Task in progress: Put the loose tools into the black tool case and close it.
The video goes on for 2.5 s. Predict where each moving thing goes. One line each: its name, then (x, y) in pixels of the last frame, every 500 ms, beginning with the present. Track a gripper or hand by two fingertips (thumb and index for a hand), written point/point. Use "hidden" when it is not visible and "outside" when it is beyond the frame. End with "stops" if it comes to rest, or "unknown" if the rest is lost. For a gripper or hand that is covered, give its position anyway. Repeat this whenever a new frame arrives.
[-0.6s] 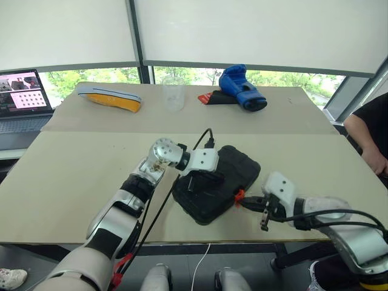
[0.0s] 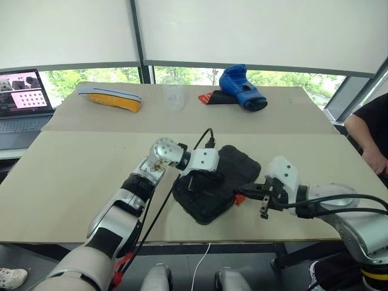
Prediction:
black tool case with red latch: (216, 184) (216, 184) (216, 184) (209, 181) (206, 181) (203, 180)
right gripper: (235, 192)/(235, 189) (250, 201)/(251, 199) (242, 207)/(242, 204) (233, 198)/(234, 195) (231, 195)/(232, 192) (229, 192)/(230, 189)
human hand: (387, 162)/(386, 173) (387, 162)/(386, 173) (386, 161)/(385, 172) (380, 157)/(378, 167) (377, 156)/(375, 166) (375, 155)/(372, 164)

